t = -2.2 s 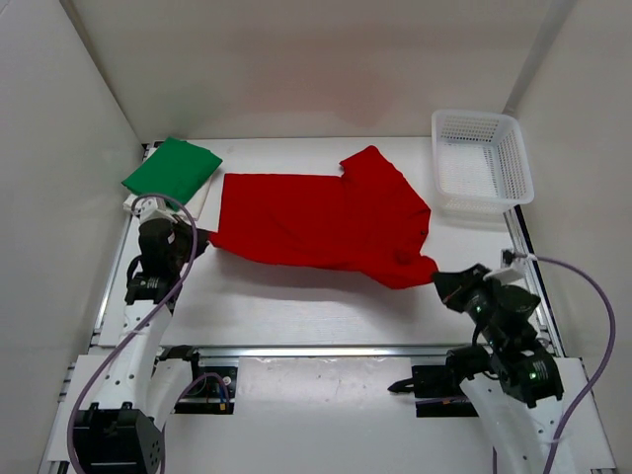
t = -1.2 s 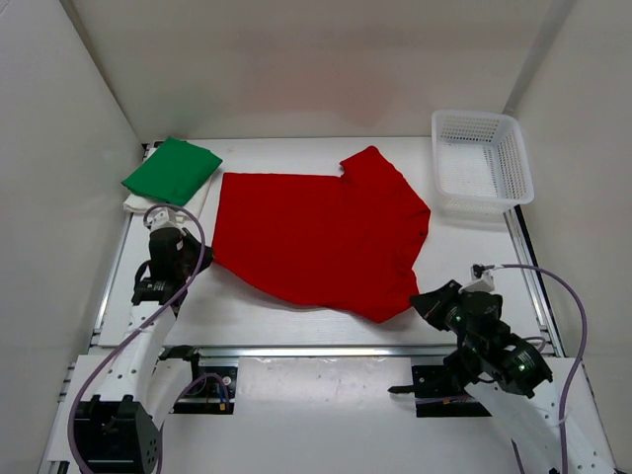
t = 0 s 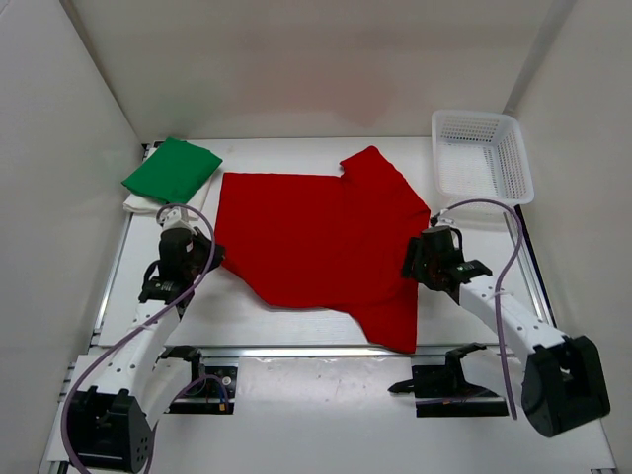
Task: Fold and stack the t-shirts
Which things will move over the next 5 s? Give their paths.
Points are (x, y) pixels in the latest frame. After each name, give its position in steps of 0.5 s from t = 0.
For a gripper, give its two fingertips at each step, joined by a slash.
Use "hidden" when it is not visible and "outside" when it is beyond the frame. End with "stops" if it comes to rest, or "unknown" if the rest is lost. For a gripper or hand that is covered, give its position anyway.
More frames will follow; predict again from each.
red t-shirt: (333, 242) (333, 242) (334, 241) (334, 235) (330, 221) (324, 209) stops
robot's left gripper: (222, 247)/(222, 247) (225, 248)/(225, 248) (227, 248)/(227, 248) (228, 251)/(228, 251) (214, 241)/(214, 241) (212, 241)/(212, 241) (211, 276)/(228, 262) (214, 279)/(226, 267) (219, 264)/(220, 262) (220, 262)/(224, 256) (220, 256)/(220, 256)
robot's right gripper: (404, 269)/(424, 274) (409, 264)/(415, 265) (434, 265)/(455, 279) (381, 249)/(382, 249) (361, 217)/(363, 217) (360, 188)/(372, 192) (383, 273)/(394, 274) (386, 273)/(394, 274) (386, 283)/(396, 284) (396, 286)/(411, 290) (397, 285)/(404, 288)

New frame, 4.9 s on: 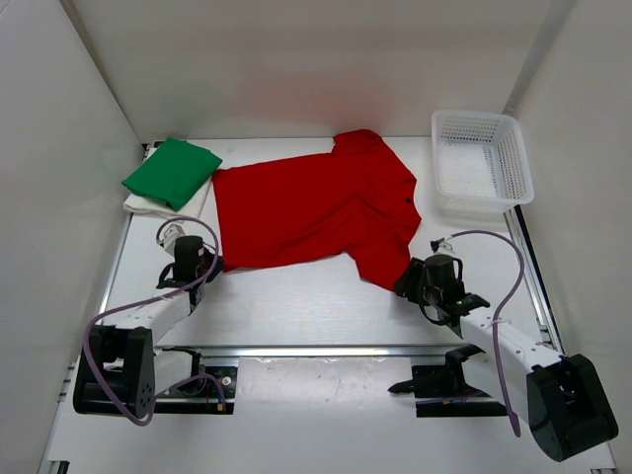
red t-shirt: (322, 208) (324, 210) (327, 219) (325, 219) (323, 214) (323, 208) (323, 205) (323, 205) (323, 205) (324, 212) (325, 228)
robot's left gripper: (220, 258)/(220, 258) (221, 253)/(221, 253) (211, 261)/(211, 261) (204, 262)/(204, 262) (210, 247)/(210, 247) (219, 229)/(219, 229) (209, 231)/(221, 221) (208, 261)/(217, 252) (216, 249)/(220, 244) (218, 245)/(218, 245) (209, 270)/(209, 270)
robot's right gripper: (396, 285)/(407, 289) (398, 293)/(399, 294) (410, 298)/(411, 299) (417, 270)/(418, 271) (412, 218)/(413, 219) (409, 193)/(411, 194) (401, 180)/(409, 183) (432, 228)/(439, 233) (420, 241)/(429, 247) (428, 245)/(429, 246) (434, 278)/(435, 280)

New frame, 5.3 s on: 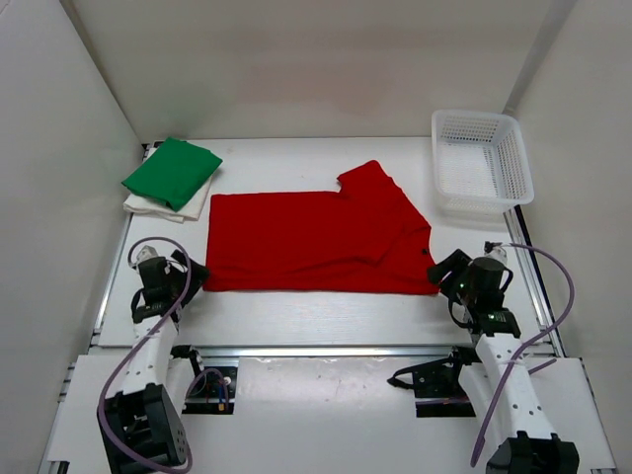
robot's left gripper: (190, 291)/(207, 270) (245, 264)/(255, 260) (256, 268)/(266, 264) (259, 267)/(269, 263) (289, 275)/(300, 273) (285, 285)/(296, 283) (231, 195)/(238, 191) (207, 203)/(214, 199) (218, 195)/(227, 191) (217, 197)/(225, 194) (216, 201)/(224, 198)
robot's right gripper: (430, 270)/(444, 281) (388, 263)/(389, 263) (378, 259)/(380, 259) (347, 199)/(349, 200) (374, 270)/(376, 270) (383, 284)/(387, 285) (360, 266)/(369, 265) (351, 278)/(359, 277) (350, 278)/(357, 277) (351, 274)/(359, 273) (352, 270)/(359, 269)

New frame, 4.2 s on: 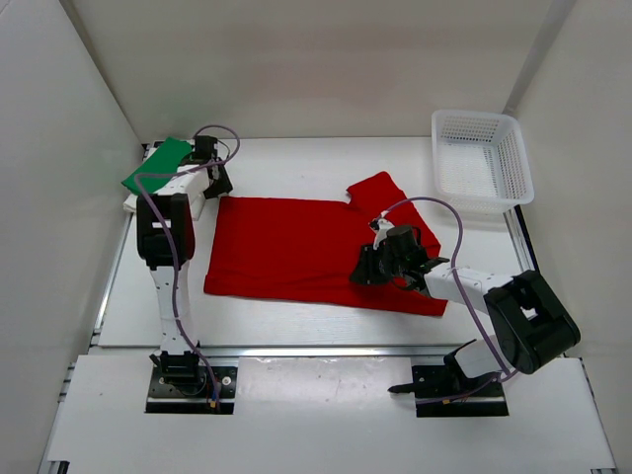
red t-shirt: (330, 250) (330, 250) (330, 250) (330, 250) (330, 250) (330, 250) (330, 250) (329, 252) (326, 260) (327, 267) (328, 268)
robot's left gripper: (217, 196)/(226, 192) (217, 197)/(224, 195) (219, 201)/(224, 199) (223, 201)/(223, 201) (223, 198)/(223, 198) (225, 202)/(225, 202) (225, 201)/(225, 201) (225, 199)/(225, 199) (219, 211)/(219, 211) (208, 216)/(208, 216) (193, 226)/(210, 216)
robot's right gripper: (350, 278)/(357, 277) (352, 272)/(359, 272) (352, 269)/(359, 269) (356, 242)/(363, 242) (382, 174)/(390, 176) (378, 170)/(390, 171) (379, 170)/(381, 170) (388, 186)/(390, 186) (403, 236)/(406, 236) (412, 268)/(415, 268) (407, 275)/(416, 278)

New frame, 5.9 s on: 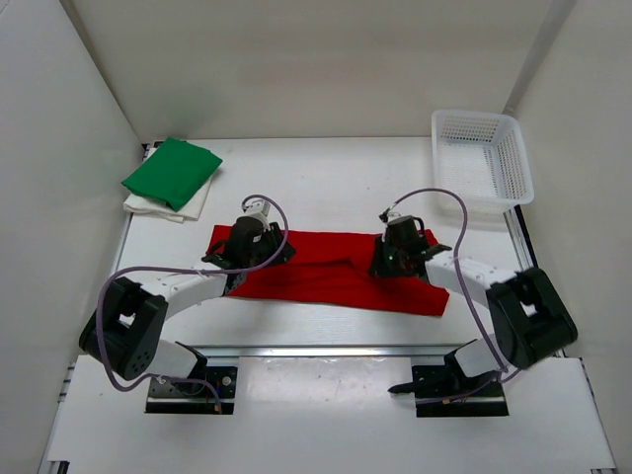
red t-shirt: (328, 269) (328, 269) (328, 269) (328, 269) (326, 270) (325, 270) (324, 270) (320, 275) (319, 276) (305, 257) (290, 227)
robot's left gripper: (287, 251)/(295, 250) (316, 244)/(326, 244) (331, 249)/(341, 250) (325, 260)/(334, 261) (322, 264)/(331, 265) (324, 263)/(334, 264) (322, 259)/(332, 259) (321, 257)/(331, 257) (316, 256)/(325, 255) (274, 257)/(282, 252) (259, 244)/(271, 240)
robot's right gripper: (369, 271)/(371, 271) (401, 243)/(407, 245) (426, 236)/(435, 241) (424, 233)/(425, 234) (409, 232)/(413, 234) (387, 281)/(389, 281) (375, 297)/(377, 297) (360, 292)/(362, 291) (375, 270)/(377, 270) (366, 245)/(367, 246) (329, 178)/(337, 179)

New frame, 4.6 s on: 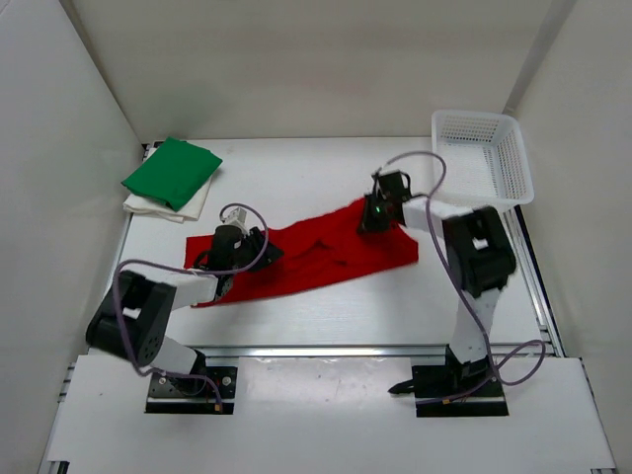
red t-shirt: (303, 255) (289, 224) (288, 223) (311, 231) (337, 239) (352, 244) (352, 244) (351, 245) (350, 240) (350, 224) (350, 213)
robot's left gripper: (275, 256)/(283, 252) (258, 249)/(270, 245) (249, 249)/(262, 245) (254, 252)/(262, 250) (288, 278)/(296, 278) (300, 313)/(315, 317) (317, 331)/(326, 334) (322, 339)/(322, 339) (308, 334)/(308, 334) (314, 242)/(314, 242) (312, 215)/(312, 215)
robot's right gripper: (358, 230)/(360, 230) (326, 171)/(336, 172) (301, 273)/(315, 272) (271, 267)/(273, 267) (370, 267)/(383, 273) (391, 298)/(409, 307) (390, 319)/(400, 325) (394, 333)/(396, 334) (384, 336)/(386, 337) (393, 254)/(394, 254) (384, 213)/(387, 214)

